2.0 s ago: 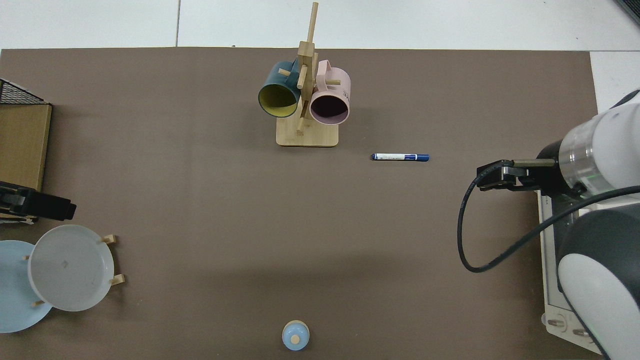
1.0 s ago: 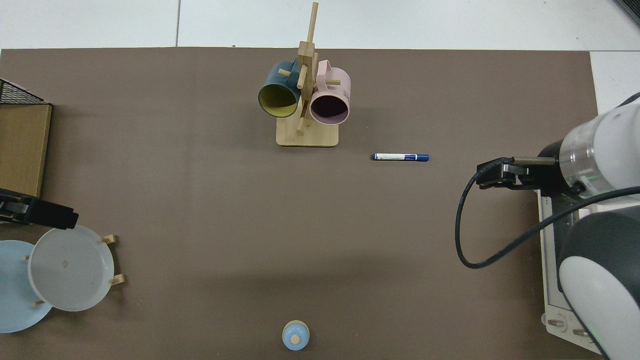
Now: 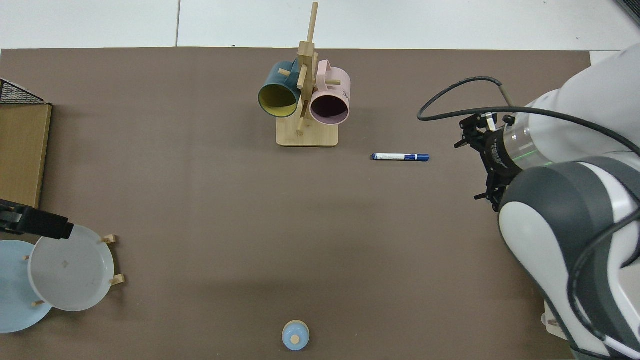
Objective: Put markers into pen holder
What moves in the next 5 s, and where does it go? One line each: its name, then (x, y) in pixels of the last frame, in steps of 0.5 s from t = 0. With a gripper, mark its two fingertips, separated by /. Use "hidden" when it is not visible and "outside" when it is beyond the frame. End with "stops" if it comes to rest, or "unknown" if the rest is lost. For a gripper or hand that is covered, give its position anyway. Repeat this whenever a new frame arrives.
blue-capped white marker: (401, 157) (401, 157) (401, 157) (401, 157) (401, 157) (401, 157) (401, 158) (402, 159) (402, 160) (432, 173) (392, 203)
robot's left gripper: (67, 232)/(8, 221) (64, 232)/(5, 222) (63, 232)/(4, 222) (62, 232)/(3, 222) (63, 232)/(4, 222) (63, 232)/(4, 222) (63, 232)/(4, 222) (63, 232)/(4, 222) (63, 232)/(4, 222) (63, 232)/(4, 222) (68, 223)/(13, 204)
robot's right gripper: (478, 195)/(459, 148) (437, 188)/(426, 145) (422, 171)/(414, 134) (417, 174)/(410, 139) (415, 172)/(410, 138) (412, 173)/(406, 141) (410, 168)/(407, 150) (410, 161)/(409, 156) (422, 161)/(420, 155) (448, 173)/(446, 166) (406, 205)/(404, 197)

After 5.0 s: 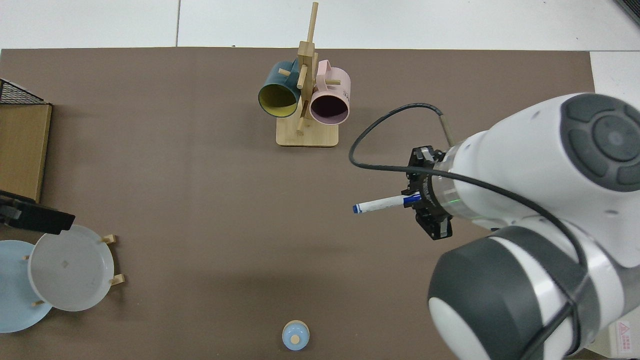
blue-capped white marker: (394, 202) (341, 232) (313, 242) (294, 240) (281, 231) (274, 223) (275, 218) (277, 215) (272, 211) (260, 199) (250, 191)
robot's left gripper: (68, 223)/(12, 205) (99, 233)/(55, 195) (144, 216)/(119, 163) (198, 226)/(180, 172) (249, 230)/(235, 185) (264, 233)/(254, 198) (268, 231)/(260, 206) (268, 228)/(265, 218) (265, 226)/(263, 216) (245, 209)/(241, 199) (234, 205)/(230, 195)
robot's right gripper: (409, 204)/(407, 195) (351, 239)/(348, 230) (322, 253)/(320, 244) (307, 245)/(305, 236) (293, 234)/(292, 225) (292, 228)/(290, 219) (294, 226)/(292, 217) (295, 223)/(294, 214) (293, 222)/(291, 210) (354, 227)/(332, 176) (486, 209)/(435, 175)

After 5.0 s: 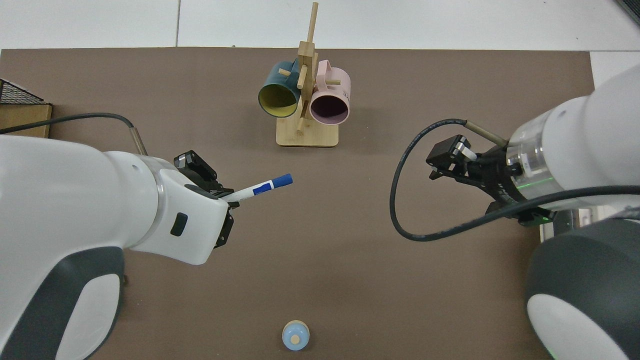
blue-capped white marker: (250, 191) (230, 194) (208, 191) (194, 189) (138, 181) (35, 170) hidden hidden hidden hidden hidden
robot's left gripper: (233, 205)/(229, 195) (210, 209)/(206, 198) (188, 207)/(184, 196) (164, 205)/(160, 195) (112, 199)/(106, 189) outside outside outside outside outside outside
robot's right gripper: (489, 208)/(437, 176) (527, 191)/(466, 188) (542, 191)/(480, 193) (544, 196)/(482, 192) (552, 196)/(490, 191) (573, 195)/(510, 187) (582, 199)/(517, 190) stops

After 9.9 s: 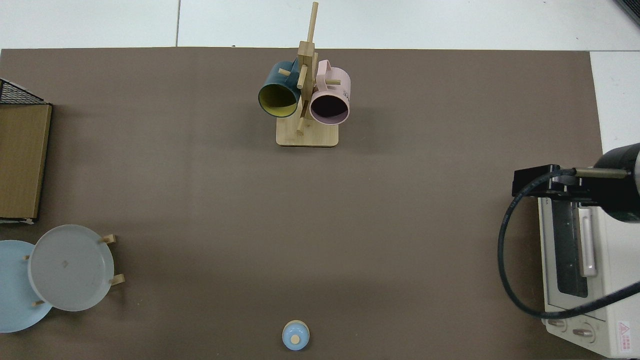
robot's left gripper: outside outside (89, 204)/(32, 183) (84, 193)/(28, 178) (75, 192)/(16, 179) (75, 201)/(17, 188) stops
robot's right gripper: (582, 199)/(517, 190) (582, 199)/(517, 190) (582, 199)/(517, 190) (582, 199)/(517, 190) (582, 199)/(517, 190) (582, 199)/(517, 190) (582, 199)/(517, 190) (582, 199)/(517, 190) (582, 199)/(517, 190) (593, 210)/(528, 200) (584, 192)/(524, 183)

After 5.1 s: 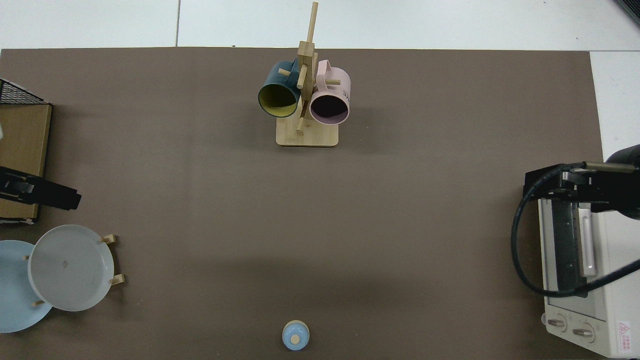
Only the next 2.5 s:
robot's right gripper: (585, 191)/(524, 182) (586, 190)/(524, 183) (587, 199)/(525, 193) (592, 185)/(531, 184) (577, 179)/(518, 178) unknown

